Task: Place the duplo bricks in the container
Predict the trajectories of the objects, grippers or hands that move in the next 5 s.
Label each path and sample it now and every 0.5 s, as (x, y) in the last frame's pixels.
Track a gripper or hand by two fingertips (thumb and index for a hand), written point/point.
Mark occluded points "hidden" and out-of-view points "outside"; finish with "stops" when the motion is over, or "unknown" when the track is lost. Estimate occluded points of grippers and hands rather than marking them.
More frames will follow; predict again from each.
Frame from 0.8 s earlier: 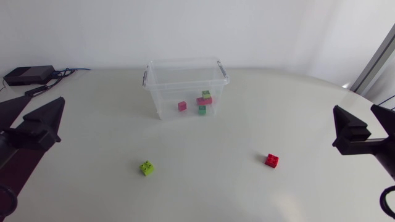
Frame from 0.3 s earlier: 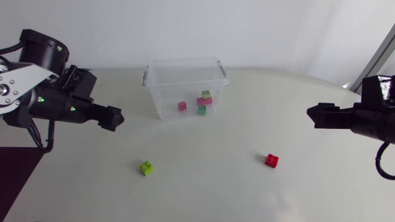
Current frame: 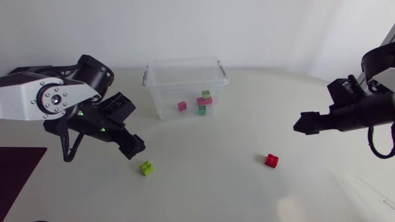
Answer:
lime green duplo brick: (147, 168) (149, 168) (134, 136) (146, 91) (168, 66) (179, 84) (179, 101) stops
red duplo brick: (272, 161) (268, 166) (263, 186) (259, 186) (256, 182) (256, 182) (256, 182) (253, 174) (239, 131) (224, 88) hidden
clear plastic ruler: (378, 194) (315, 180) (313, 196) (320, 204) (322, 207) hidden hidden hidden hidden hidden hidden
human hand: outside (323, 187)/(325, 182) (346, 202)/(351, 195) (357, 213)/(361, 206) (362, 218)/(364, 212) outside outside outside outside outside outside
robot's left gripper: (127, 136)/(144, 153) (145, 170)/(151, 182) (131, 149)/(135, 156) (137, 77)/(144, 83) (169, 67)/(175, 71) (171, 74)/(178, 78) (159, 68)/(175, 76) (112, 24)/(140, 38) (71, 93)/(102, 109) (56, 130)/(89, 145) (46, 137)/(81, 151)
robot's right gripper: (290, 132)/(316, 129) (274, 156)/(291, 141) (256, 190)/(265, 168) (266, 213)/(268, 184) (253, 179)/(261, 157) (251, 189)/(264, 169) (250, 197)/(262, 179) (259, 192)/(264, 185) (248, 144)/(254, 137) (224, 94)/(232, 90) (209, 69)/(216, 65)

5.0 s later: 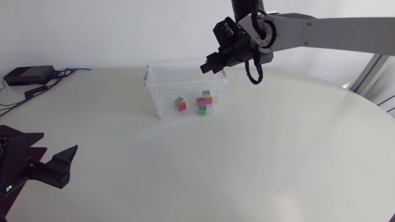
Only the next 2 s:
robot's left gripper: (46, 137)/(81, 151) (33, 140)/(71, 152) (30, 139)/(70, 151) (36, 139)/(75, 149) (45, 137)/(81, 142)
robot's right gripper: (209, 69)/(216, 65) (212, 69)/(233, 59) (277, 75)/(314, 64) (320, 106)/(363, 100) (313, 130)/(351, 127)

